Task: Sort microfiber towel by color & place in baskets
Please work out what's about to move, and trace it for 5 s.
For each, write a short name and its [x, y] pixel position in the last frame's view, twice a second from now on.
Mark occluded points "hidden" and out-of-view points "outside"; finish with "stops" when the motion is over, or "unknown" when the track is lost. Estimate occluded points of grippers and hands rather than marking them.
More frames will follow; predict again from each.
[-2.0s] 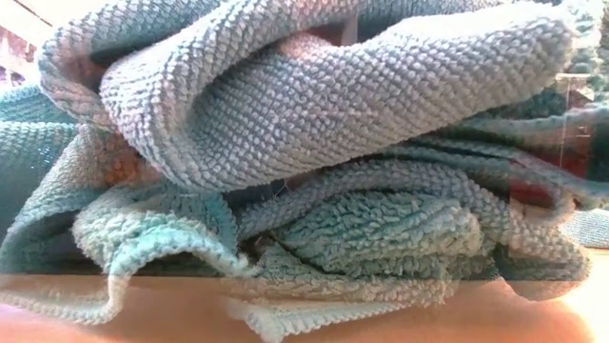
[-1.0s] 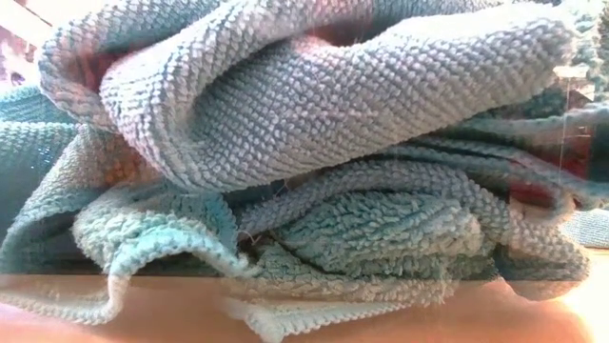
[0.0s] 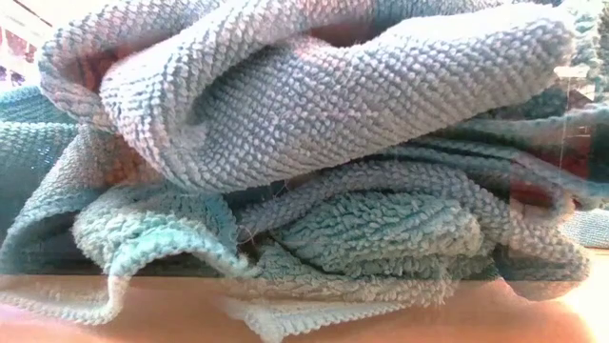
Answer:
green microfiber towel: hidden hidden hidden hidden [464, 6] [404, 11] [459, 8] [492, 6] stops
grey-blue microfiber towel: [290, 84] [290, 84] [290, 86] [290, 90] [292, 105] [295, 124] [297, 102] [297, 94] stops

